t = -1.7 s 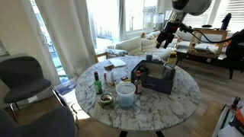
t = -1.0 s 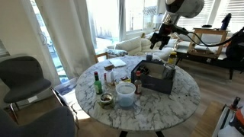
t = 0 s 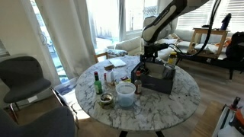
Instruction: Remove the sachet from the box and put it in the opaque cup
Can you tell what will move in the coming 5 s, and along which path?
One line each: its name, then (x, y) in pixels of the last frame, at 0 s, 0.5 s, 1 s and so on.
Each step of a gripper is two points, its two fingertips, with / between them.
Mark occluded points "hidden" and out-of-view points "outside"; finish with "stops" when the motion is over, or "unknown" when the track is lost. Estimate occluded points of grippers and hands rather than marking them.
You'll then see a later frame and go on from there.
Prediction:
gripper: (153, 62)/(145, 66) (151, 72)/(141, 75) (150, 75)/(140, 76) (143, 80)/(139, 80) (140, 82)/(139, 82) (143, 81)/(136, 81) (142, 82)/(137, 81) (145, 82)/(136, 81) (143, 82)/(138, 81) (142, 81)/(140, 81) (144, 75)/(144, 75)

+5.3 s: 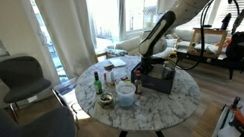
yellow and purple sachet: hidden hidden hidden hidden hidden (151, 72) (149, 60) (139, 62) (134, 72) (135, 73) (136, 75)
gripper: (146, 76)/(143, 77) (148, 76)/(140, 77) (146, 77)/(137, 79) (144, 79)/(139, 81) (144, 77)/(142, 78) (153, 67)/(151, 67) (150, 53)/(149, 54) (140, 53)/(139, 54) (135, 69)/(135, 69) (136, 79)/(138, 79) (139, 73)/(140, 73)

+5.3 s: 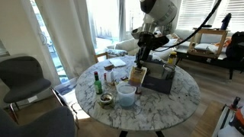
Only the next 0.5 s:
yellow and purple sachet: (137, 76) (130, 80)
gripper: (138, 69)/(140, 69) (131, 72)/(132, 72)

